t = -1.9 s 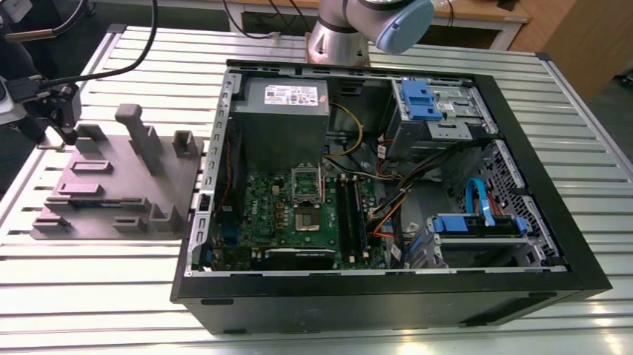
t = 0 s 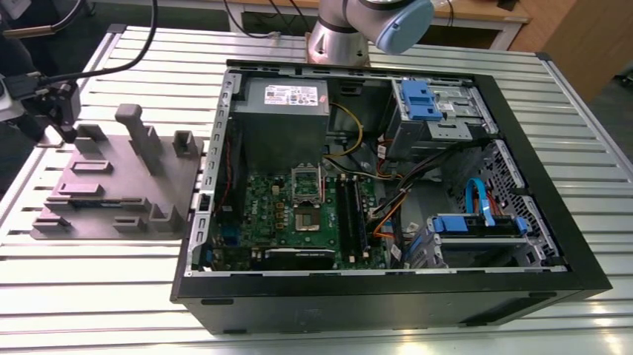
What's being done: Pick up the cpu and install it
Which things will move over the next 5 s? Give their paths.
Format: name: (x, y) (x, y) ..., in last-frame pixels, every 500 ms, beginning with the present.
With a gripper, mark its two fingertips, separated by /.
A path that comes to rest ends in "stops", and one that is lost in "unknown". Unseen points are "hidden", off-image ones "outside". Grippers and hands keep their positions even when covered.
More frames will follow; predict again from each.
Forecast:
gripper: (73, 144)/(44, 143) (72, 143)/(44, 142) (72, 143)/(43, 142) (71, 142)/(43, 141) (71, 141)/(42, 140) (71, 141)/(42, 140) (71, 141)/(42, 140) (71, 140)/(42, 139) (69, 138)/(40, 136) stops

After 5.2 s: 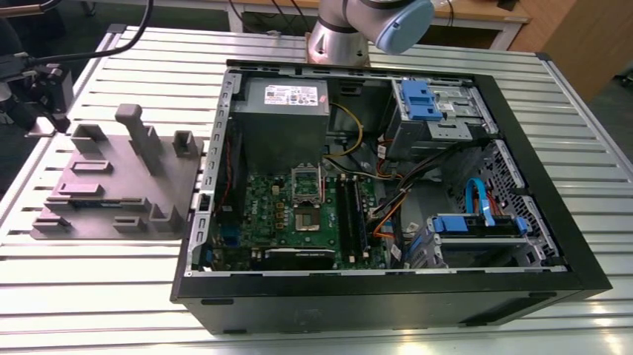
silver square CPU: (42, 127) (41, 126) (40, 126) (39, 125) (39, 123) (38, 122) (36, 120) (34, 117) (32, 115) stops
gripper: (65, 134)/(36, 132) (65, 133)/(35, 131) (65, 132)/(35, 131) (64, 132)/(34, 130) (64, 130)/(34, 129) (63, 128)/(32, 127) (61, 126)/(30, 125) (59, 124)/(28, 122) (57, 122)/(26, 120) (55, 119)/(24, 118) (54, 118)/(23, 116)

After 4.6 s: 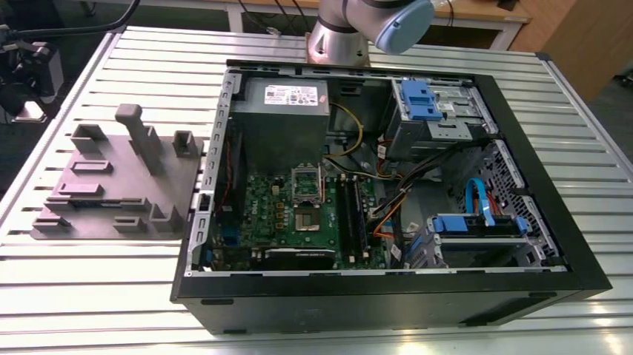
silver square CPU: (30, 112) (29, 111) (28, 110) (27, 109) (26, 108) (25, 107) (25, 106) (24, 106) stops
gripper: (55, 119)/(24, 118) (53, 117)/(22, 115) (53, 116)/(22, 115) (52, 116)/(21, 114) (52, 115)/(20, 113) (51, 114)/(19, 112) (50, 113)/(19, 112) (50, 113)/(18, 111) (49, 112)/(17, 110) stops

